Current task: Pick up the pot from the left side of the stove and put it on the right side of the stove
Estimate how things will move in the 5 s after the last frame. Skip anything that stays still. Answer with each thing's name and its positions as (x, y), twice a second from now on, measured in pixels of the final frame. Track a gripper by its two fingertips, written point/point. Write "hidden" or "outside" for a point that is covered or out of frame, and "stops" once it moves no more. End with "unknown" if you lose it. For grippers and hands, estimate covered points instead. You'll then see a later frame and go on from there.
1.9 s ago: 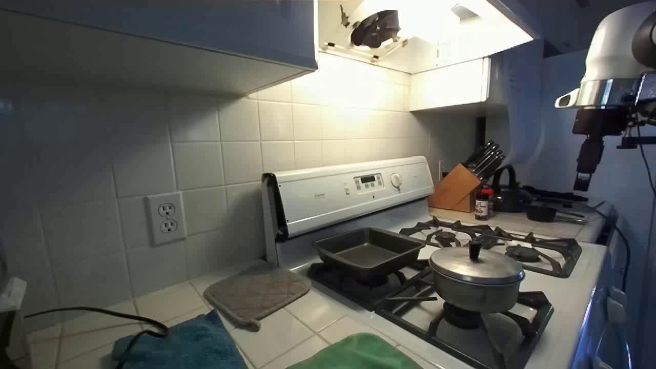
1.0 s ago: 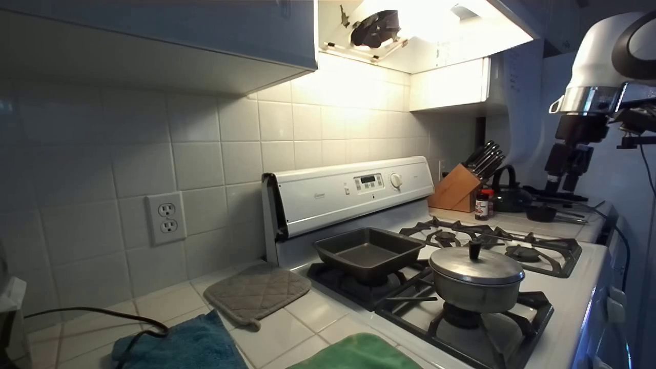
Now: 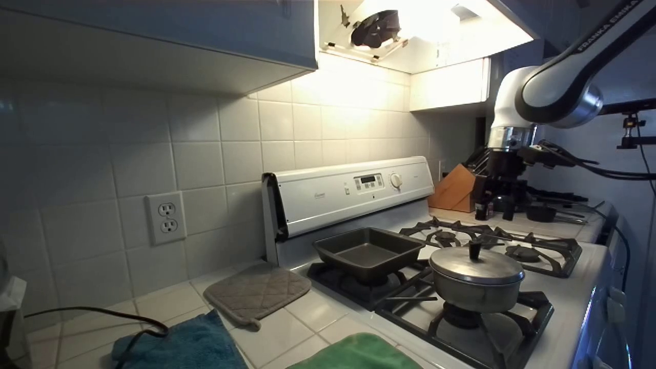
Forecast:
gripper: (507, 220)/(482, 220) (484, 237)/(455, 234) (469, 248)/(437, 243) (463, 254)/(430, 249) (463, 259)/(429, 255) (468, 263)/(433, 260) (475, 267)/(437, 266) (481, 268)/(442, 268) (471, 272)/(450, 272) stops

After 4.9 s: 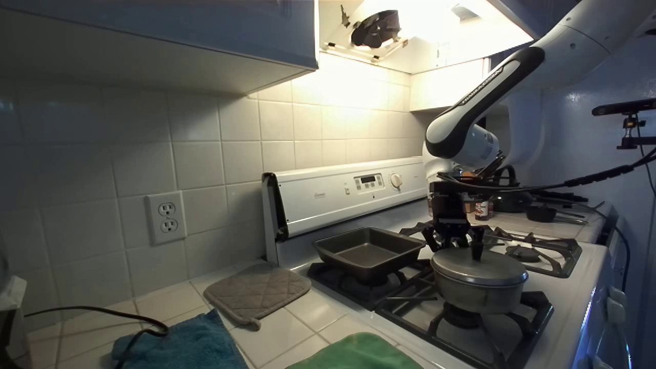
silver pot with lid: (479, 278) (486, 279) (490, 270) (494, 260) (502, 252) (510, 245) (518, 238) (524, 235) (531, 232) (539, 229) (545, 228)
gripper: (469, 273)/(453, 273) (475, 273)/(459, 274) (478, 268)/(462, 269) (482, 256)/(467, 256) (495, 250)/(479, 250) (503, 244)/(488, 243) (508, 238)/(493, 238) (516, 236)/(501, 236) (525, 233)/(510, 233) (535, 230)/(520, 229) (545, 228)/(530, 227)

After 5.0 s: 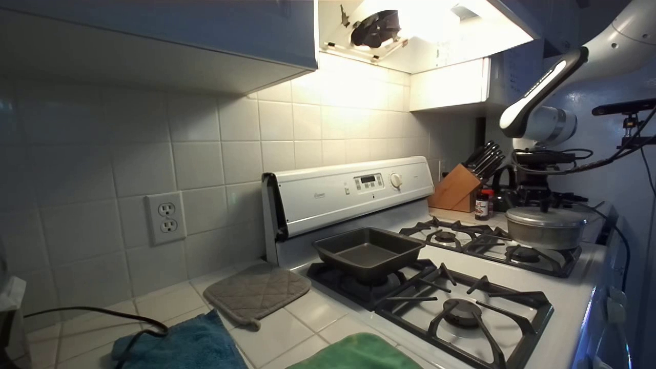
silver pot with lid: (545, 228) (545, 229) (542, 230) (539, 231) (537, 231) (531, 231) (527, 231) stops
gripper: (545, 228)/(530, 227) (548, 229)/(534, 228) (544, 228)/(530, 227) (545, 230)/(531, 229) (542, 230)/(528, 228) (537, 232)/(524, 230) (532, 232)/(519, 230) (535, 231)/(511, 228) (536, 225)/(504, 221) (532, 212)/(500, 209) (541, 201)/(510, 202)

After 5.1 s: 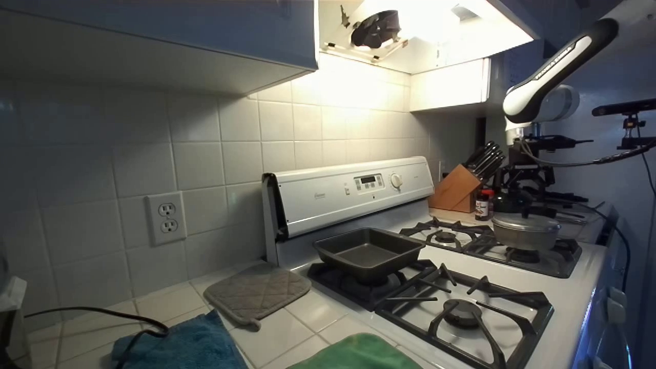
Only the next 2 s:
gripper: (542, 199)/(511, 201) (543, 191)/(516, 194) (559, 181)/(536, 184) (569, 174)/(551, 176) (575, 171)/(557, 173)

